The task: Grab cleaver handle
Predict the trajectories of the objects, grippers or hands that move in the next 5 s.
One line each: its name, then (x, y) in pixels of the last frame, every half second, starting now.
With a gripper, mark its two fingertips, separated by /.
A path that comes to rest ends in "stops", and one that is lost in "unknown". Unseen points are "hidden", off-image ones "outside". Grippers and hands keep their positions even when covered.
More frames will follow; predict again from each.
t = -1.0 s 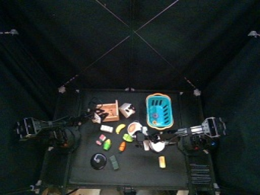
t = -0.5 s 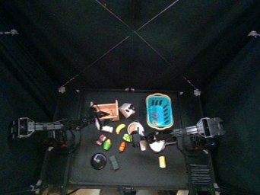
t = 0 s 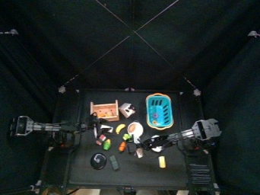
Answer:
robot's left gripper: (110, 122)/(112, 130) (108, 127)/(108, 136) (108, 129)/(107, 138) (108, 130)/(107, 139) (107, 130)/(107, 139) (108, 125)/(109, 134) (108, 119)/(109, 128) (107, 120)/(108, 128) stops
robot's right gripper: (127, 152)/(125, 142) (123, 154)/(121, 144) (122, 154)/(121, 144) (122, 153)/(121, 143) (124, 142)/(125, 132) (128, 124)/(132, 116) (124, 115)/(129, 108) (125, 114)/(130, 107) (124, 114)/(129, 108) (122, 114)/(127, 107) (122, 116)/(128, 109)

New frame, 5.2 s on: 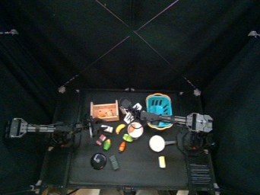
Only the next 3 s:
robot's right gripper: (122, 116)/(128, 109) (123, 115)/(128, 109) (123, 108)/(129, 102) (122, 113)/(129, 107) (123, 115)/(129, 110) stops

